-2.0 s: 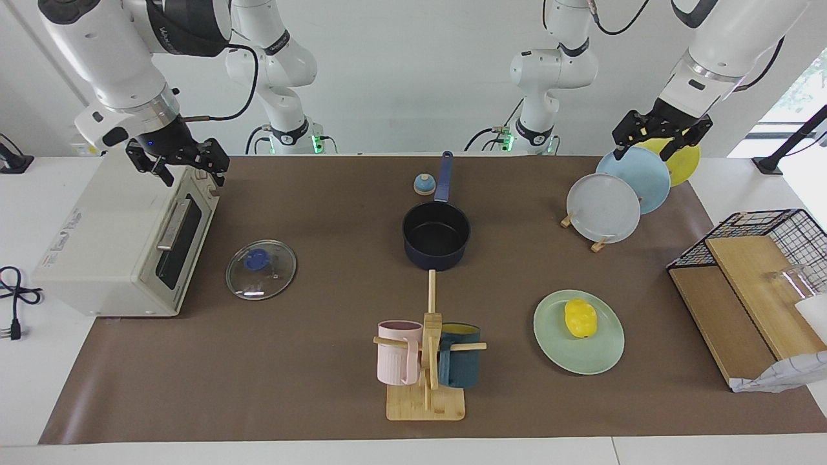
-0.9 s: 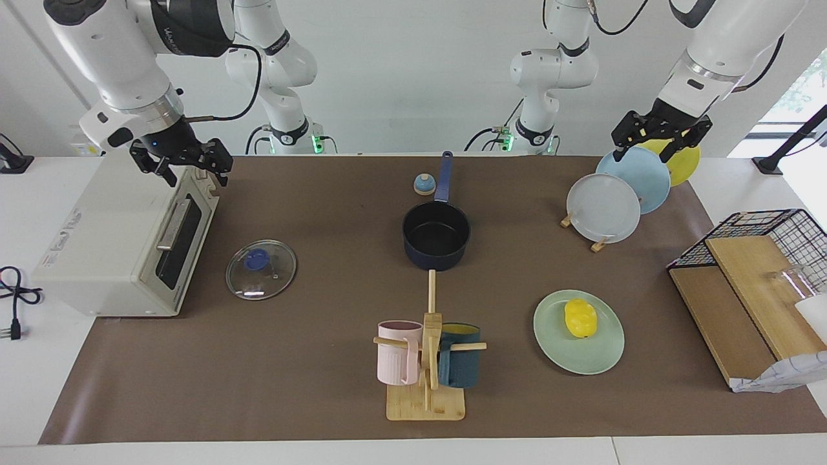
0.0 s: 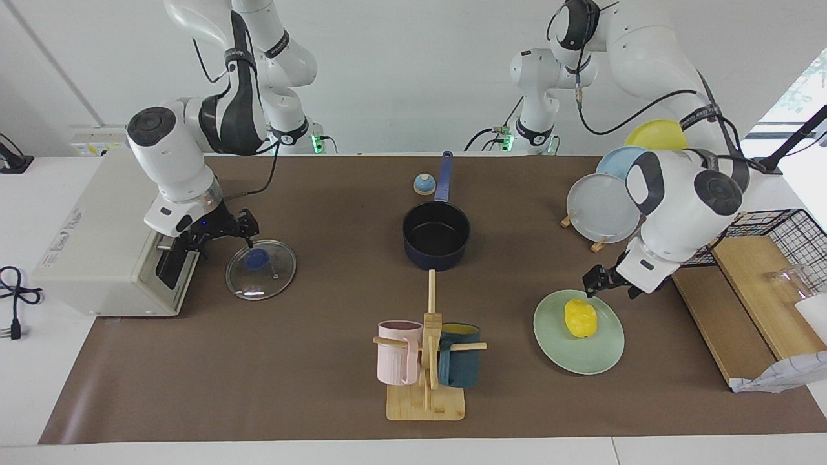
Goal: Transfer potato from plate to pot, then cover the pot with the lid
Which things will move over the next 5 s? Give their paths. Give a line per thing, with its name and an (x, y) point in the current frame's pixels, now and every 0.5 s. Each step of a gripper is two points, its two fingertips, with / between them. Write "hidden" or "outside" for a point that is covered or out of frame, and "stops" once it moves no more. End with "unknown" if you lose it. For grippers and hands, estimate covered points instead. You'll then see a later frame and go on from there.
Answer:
yellow potato: (580, 318) (580, 318) (580, 319) (582, 320) (585, 317) (523, 256) (453, 222) (443, 225) (435, 230) stops
glass lid with blue knob: (261, 269) (261, 269) (261, 269) (261, 269) (261, 269) (261, 269) (261, 269) (260, 270) (264, 267) (291, 253) (302, 251)
robot's left gripper: (591, 297)/(630, 297) (585, 322)/(623, 324) (568, 321)/(606, 325) (569, 323)/(599, 327) (572, 312)/(599, 313) (512, 245)/(539, 243) (439, 226)/(464, 225) (430, 229)/(453, 228) (423, 234)/(445, 234) stops
robot's right gripper: (207, 253)/(249, 243) (238, 270)/(275, 259) (240, 273)/(276, 262) (241, 272)/(277, 260) (236, 268)/(271, 256) (237, 268)/(271, 256) (239, 268)/(270, 258) (243, 268)/(268, 259) (246, 265)/(271, 257) (280, 246)/(306, 238) (288, 245)/(316, 238)

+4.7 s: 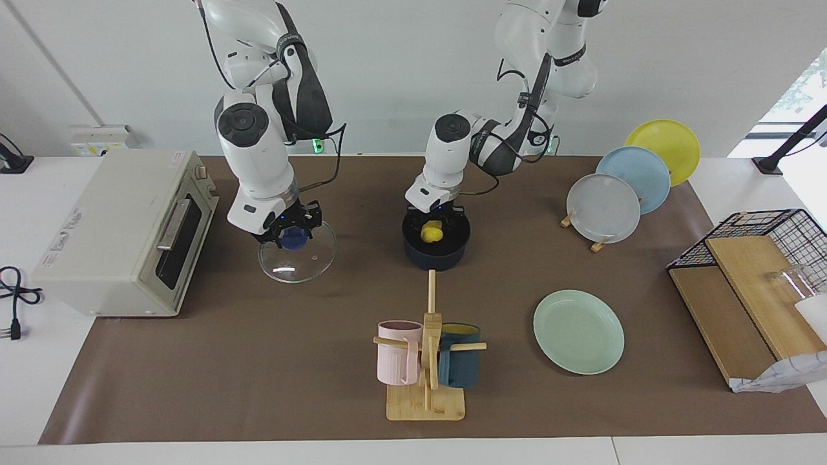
glass lid with blue knob: (297, 251) (306, 251) (321, 245) (359, 233) (410, 217) (436, 214) (438, 220) stops
robot's left gripper: (419, 235)/(441, 236) (418, 235)/(447, 237) (453, 218)/(490, 217) (588, 179)/(630, 180) (626, 175)/(669, 178) (633, 168)/(678, 170) (633, 170)/(676, 171) stops
robot's right gripper: (281, 245)/(309, 237) (289, 245)/(317, 238) (295, 244)/(323, 237) (365, 216)/(392, 213) (412, 207)/(438, 204) (424, 205)/(450, 202) (427, 216)/(451, 213) stops

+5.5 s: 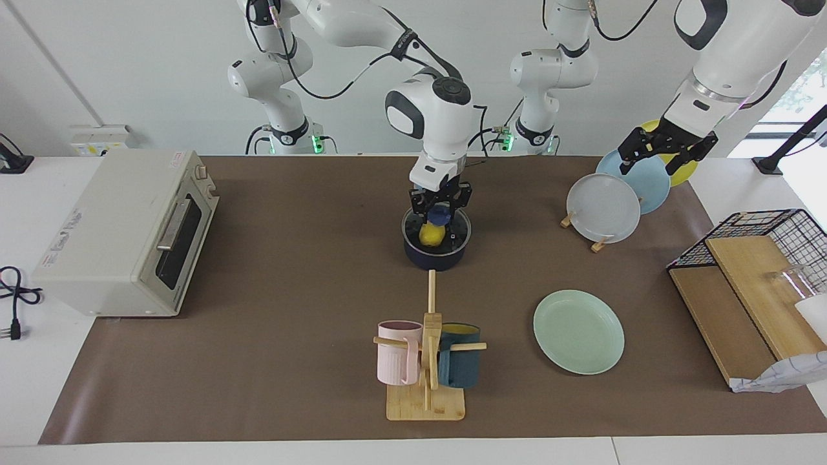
robot's right gripper: (425, 223)/(449, 219) (425, 223)/(450, 219) (420, 222)/(454, 217) (407, 223)/(443, 219) (386, 211)/(425, 209) (261, 185)/(307, 185) (220, 169)/(267, 170) (212, 171)/(260, 172) (203, 172)/(250, 173) stops

